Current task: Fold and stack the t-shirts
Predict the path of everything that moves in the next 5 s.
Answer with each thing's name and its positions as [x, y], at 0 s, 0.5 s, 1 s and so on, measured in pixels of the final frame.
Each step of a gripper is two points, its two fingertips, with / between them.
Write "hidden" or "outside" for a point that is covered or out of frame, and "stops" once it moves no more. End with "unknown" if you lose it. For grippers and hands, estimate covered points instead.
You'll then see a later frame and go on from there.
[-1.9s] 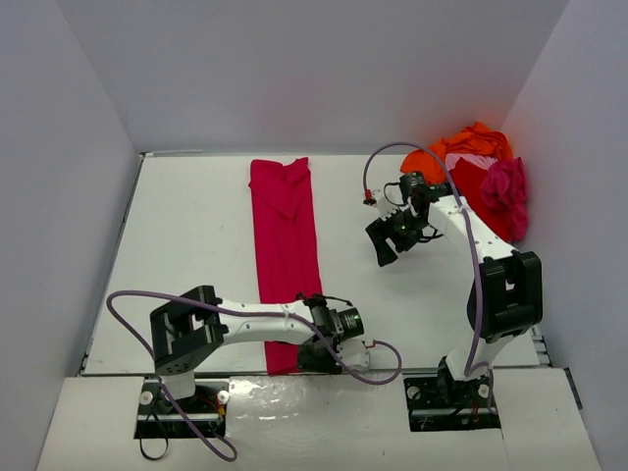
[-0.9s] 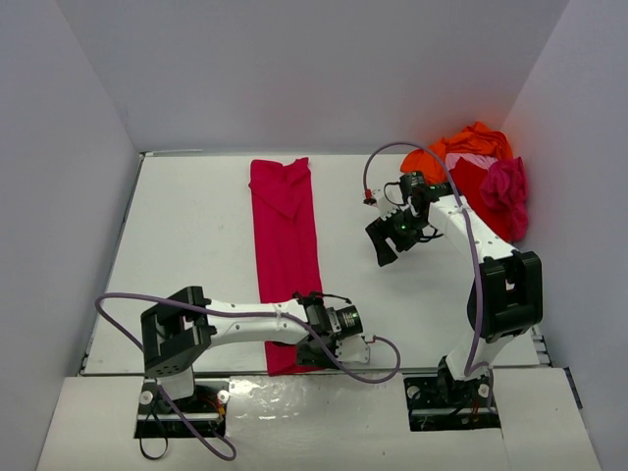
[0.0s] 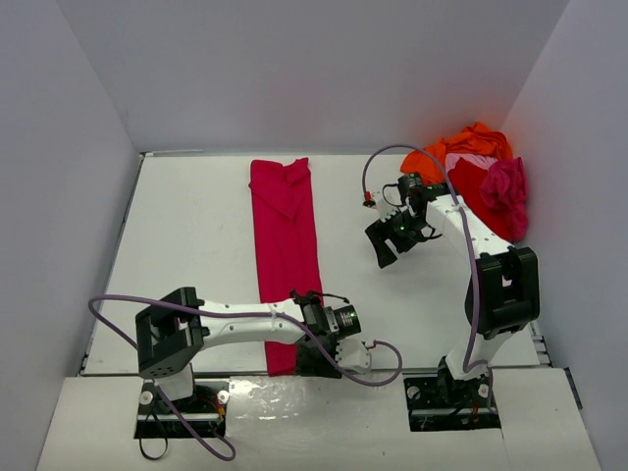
crimson t-shirt: [289, 264] [289, 264] [289, 264] [289, 264] [289, 263] [289, 262] [285, 248] [285, 229] [285, 223] [285, 217] [281, 210]
left gripper: [295, 372]/[295, 352] [297, 375]/[298, 356] [300, 384]/[303, 367] [295, 372]/[297, 362] [291, 361]/[292, 356] [290, 358]/[291, 353] [293, 331]/[293, 327] [286, 286]/[286, 281] [279, 242]/[278, 237] [285, 215]/[284, 210] [261, 194]/[259, 190]
right gripper: [385, 267]/[401, 252] [385, 267]/[401, 252] [384, 264]/[402, 249] [380, 266]/[400, 252] [378, 268]/[397, 254] [378, 268]/[397, 254] [377, 268]/[396, 253] [376, 269]/[395, 254] [371, 263]/[390, 248] [372, 249]/[391, 236] [369, 255]/[388, 241]

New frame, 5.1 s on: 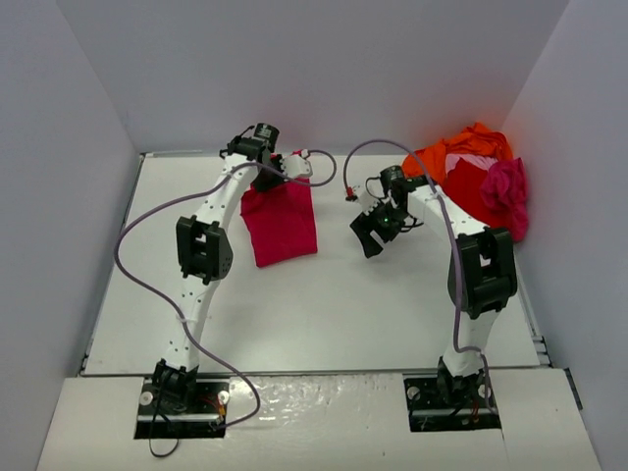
left gripper: [256, 190]/[254, 186] [271, 189]/[269, 185] [281, 198]/[279, 194] [286, 230]/[285, 225] [288, 234]/[287, 229] [282, 228]/[281, 224] [277, 231]/[276, 226] [283, 225]/[282, 220] [272, 232]/[271, 227] [271, 242]/[270, 237] [284, 227]/[283, 222]
right gripper: [369, 256]/[388, 241] [370, 265]/[386, 248] [370, 266]/[386, 249] stops

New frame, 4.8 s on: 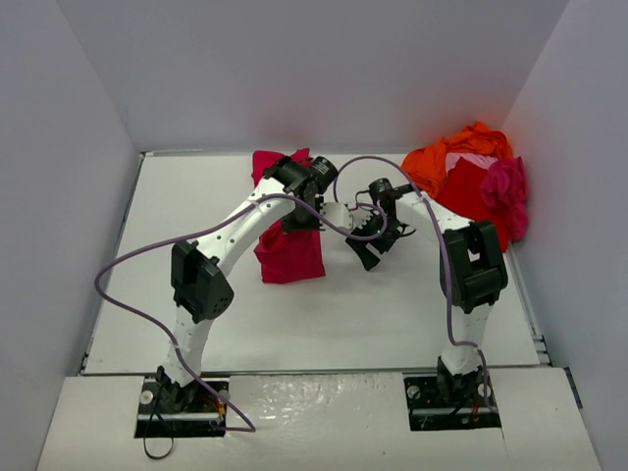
crimson t-shirt: [287, 217] [288, 215] [289, 214] [289, 214] [289, 214] [289, 214] [289, 214] [289, 214] [288, 216] [288, 232] [289, 249]
left gripper: [284, 231]/[283, 226] [284, 221]/[283, 216] [288, 214]/[287, 209] [295, 214]/[295, 199] [272, 220]/[267, 200] [275, 251]/[270, 231] [283, 279]/[281, 259] [287, 280]/[285, 263] [289, 278]/[288, 268] [286, 291]/[285, 284] [285, 299]/[285, 294]

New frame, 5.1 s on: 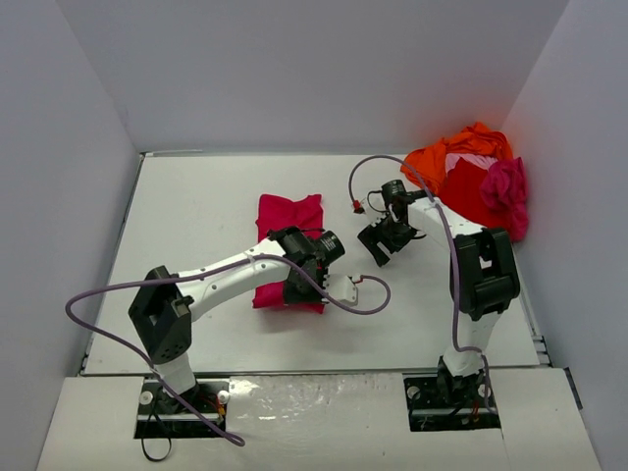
crimson t-shirt: [289, 254] [289, 253] [288, 252] [290, 246] [292, 241] [293, 237] stops
left gripper: [285, 301]/[285, 295] [284, 279]/[284, 273] [277, 245]/[277, 240] [284, 227]/[284, 222] [290, 224]/[290, 216] [295, 221]/[295, 205] [299, 199]/[295, 183] [295, 187]/[289, 177] [307, 208]/[301, 202] [316, 219]/[310, 213] [298, 212]/[290, 209]
right gripper: [381, 265]/[394, 252] [382, 265]/[395, 252] [382, 264]/[395, 251] [382, 264]/[395, 252] [382, 266]/[395, 253] [383, 267]/[395, 254] [383, 268]/[395, 254] [387, 265]/[399, 252] [403, 252]/[413, 243] [410, 246]/[420, 238] [412, 243]/[423, 236]

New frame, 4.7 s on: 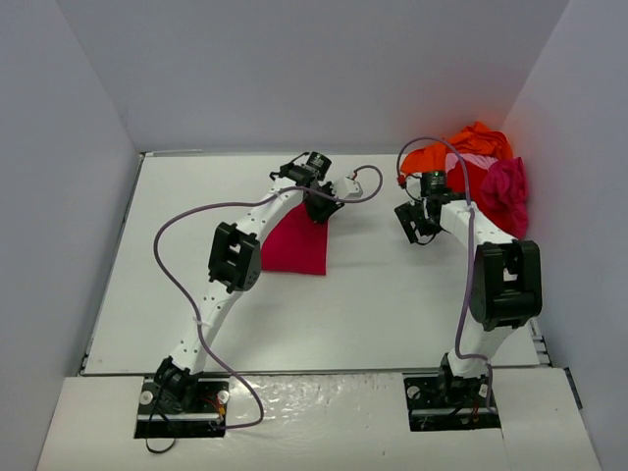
crimson t-shirt: [294, 235] [294, 234] [295, 233] [295, 233] [295, 229] [289, 219] [264, 216] [222, 222] [200, 224] stops
left gripper: [320, 223]/[314, 218] [283, 206]/[275, 203] [265, 211]/[256, 209] [276, 233]/[268, 230] [290, 237]/[282, 233] [287, 241]/[281, 236] [247, 236]/[240, 232] [198, 240]/[190, 235] [191, 230]/[183, 227] [215, 224]/[208, 221] [230, 234]/[223, 229]

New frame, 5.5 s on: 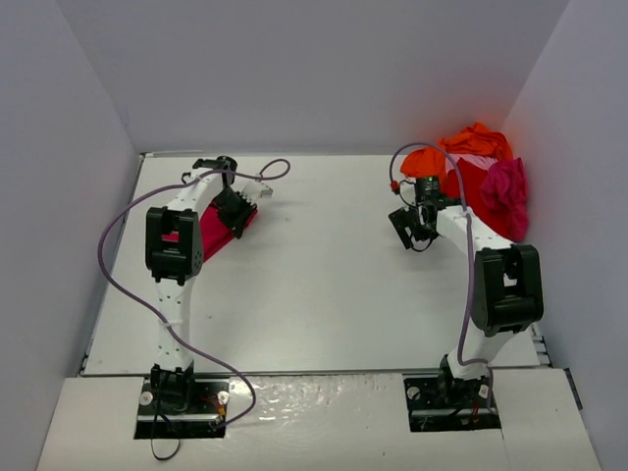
crimson t-shirt: [203, 224] [189, 222] [169, 219] [158, 218] [158, 218] [158, 218] [158, 217] [155, 206] [152, 190] [154, 180] [154, 179]
left gripper: [239, 238]/[234, 233] [224, 223]/[218, 218] [204, 206]/[197, 202] [200, 188]/[192, 185] [199, 209]/[192, 205] [183, 260]/[176, 255] [176, 258]/[169, 253] [165, 243]/[158, 239] [157, 227]/[150, 224] [161, 216]/[154, 213] [193, 213]/[186, 210]

